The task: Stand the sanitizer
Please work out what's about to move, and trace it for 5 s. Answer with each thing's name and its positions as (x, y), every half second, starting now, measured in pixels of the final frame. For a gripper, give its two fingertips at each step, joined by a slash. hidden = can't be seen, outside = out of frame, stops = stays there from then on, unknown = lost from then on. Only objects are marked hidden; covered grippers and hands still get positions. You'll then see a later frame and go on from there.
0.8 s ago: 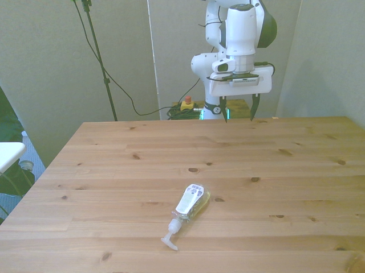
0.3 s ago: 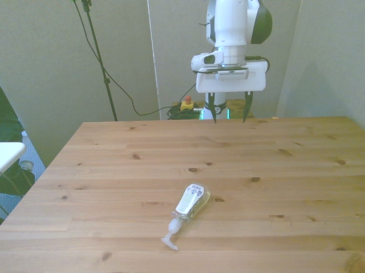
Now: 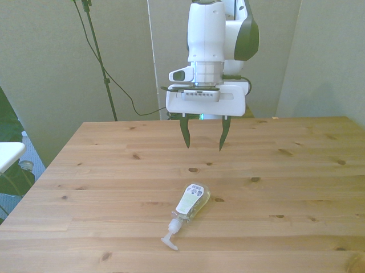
clear pump bottle with yellow liquid: (188, 210) (188, 210) (188, 210) (188, 210) (188, 210) (188, 210) (185, 211) (177, 208) (181, 186) (187, 202) (189, 208)
robot gripper: (188, 148)/(220, 151) (175, 169)/(209, 175) (158, 210)/(192, 221) (159, 219)/(192, 231) (161, 227)/(192, 239) (165, 229)/(183, 236) (168, 229)/(179, 234) (155, 212)/(168, 218) (161, 179)/(175, 185) (171, 192)/(184, 199) (173, 198)/(186, 205)

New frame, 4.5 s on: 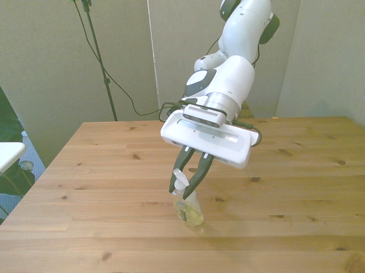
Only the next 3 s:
clear pump bottle with yellow liquid: (187, 202) (189, 208) (191, 213) (193, 219) stops
robot gripper: (171, 192)/(184, 199) (173, 198)/(186, 205) (176, 203)/(189, 210) (179, 208)/(192, 216) (172, 205)/(199, 219) (177, 175)/(215, 188) (209, 164)/(247, 168)

